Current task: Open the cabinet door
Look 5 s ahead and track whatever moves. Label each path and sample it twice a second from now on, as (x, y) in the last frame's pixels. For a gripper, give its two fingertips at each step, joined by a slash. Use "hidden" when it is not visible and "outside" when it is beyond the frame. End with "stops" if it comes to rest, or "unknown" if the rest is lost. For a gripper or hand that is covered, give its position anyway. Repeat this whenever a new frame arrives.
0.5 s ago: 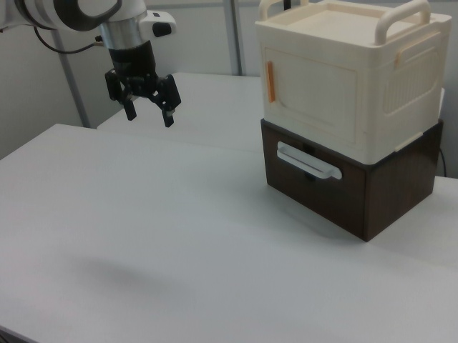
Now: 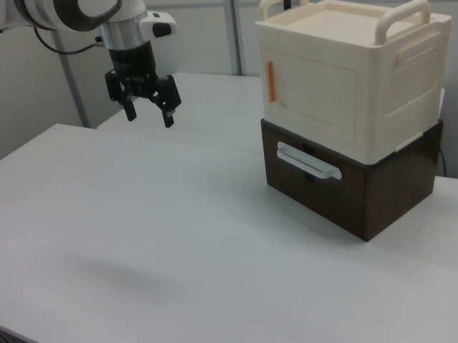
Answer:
gripper: (170, 125)/(136, 120) (171, 125)/(137, 119) (184, 122)/(150, 117) (229, 107)/(197, 103) (245, 93)/(231, 89) (256, 83)/(243, 77) (266, 76)/(254, 69) (269, 76)/(258, 69) (275, 77)/(267, 73) stops

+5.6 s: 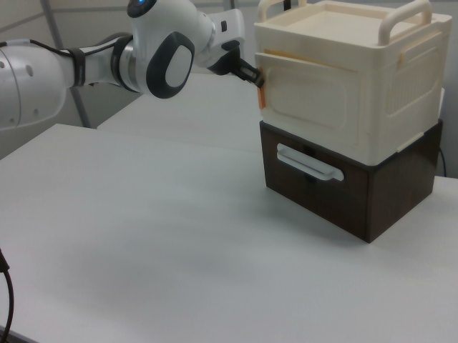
cream cabinet door with copper handle: (306, 97) (303, 100) (300, 103) (297, 105) (295, 107) (294, 109) (294, 113) (302, 124) (310, 133) (318, 136) (326, 139)
gripper: (262, 83)/(258, 81) (257, 89)/(251, 86) (252, 109)/(229, 94) (245, 108)/(218, 93) (248, 103)/(234, 74) (265, 106)/(254, 75) (279, 119)/(264, 90) (291, 138)/(269, 111) (312, 155)/(285, 128) (320, 130)/(290, 103) (296, 89)/(265, 64)

